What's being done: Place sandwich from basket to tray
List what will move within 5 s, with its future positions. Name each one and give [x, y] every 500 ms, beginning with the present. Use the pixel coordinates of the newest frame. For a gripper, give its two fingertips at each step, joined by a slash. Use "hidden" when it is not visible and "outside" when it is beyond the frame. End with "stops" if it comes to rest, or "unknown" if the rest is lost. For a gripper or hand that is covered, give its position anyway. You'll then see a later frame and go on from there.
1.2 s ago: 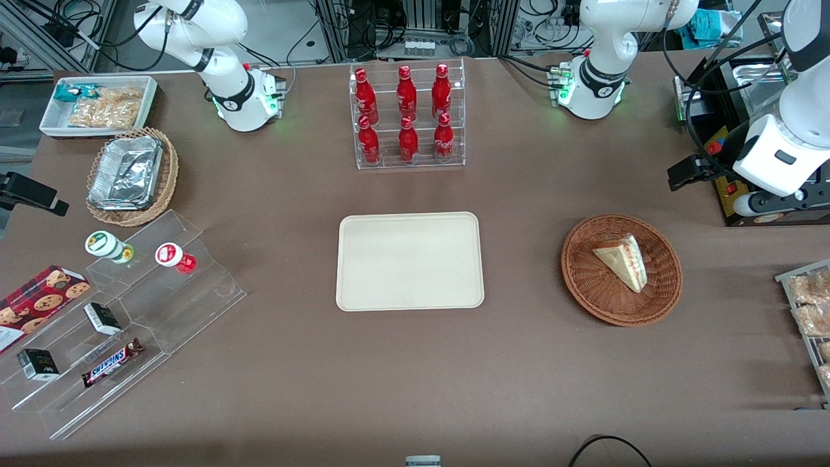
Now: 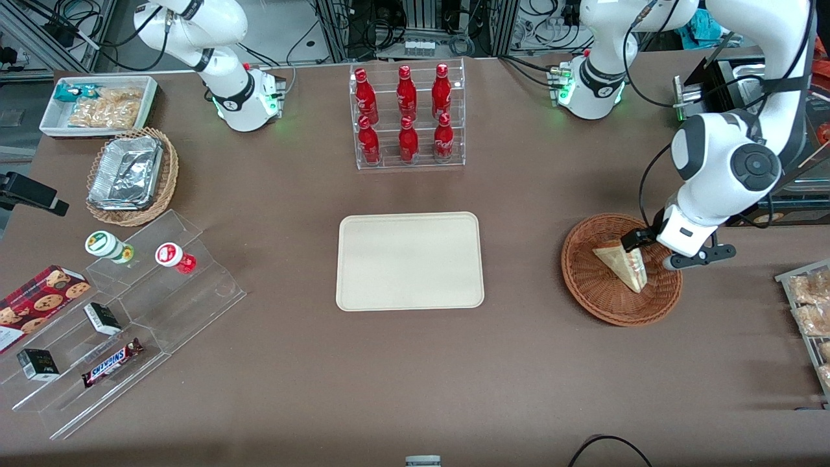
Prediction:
triangular sandwich: [624, 261] [624, 261] [624, 260] [619, 259] [579, 264] [493, 268] [455, 266] [432, 262] [408, 258] stops
gripper: [628, 249]/[665, 241] [628, 261]/[648, 236] [618, 265]/[633, 238] [618, 252]/[625, 243] [579, 250]/[584, 248] [493, 253]/[499, 252] [430, 245]/[436, 244] [409, 242]/[414, 241] [397, 246]/[418, 243] [430, 242]/[469, 231] [508, 248]/[549, 238]

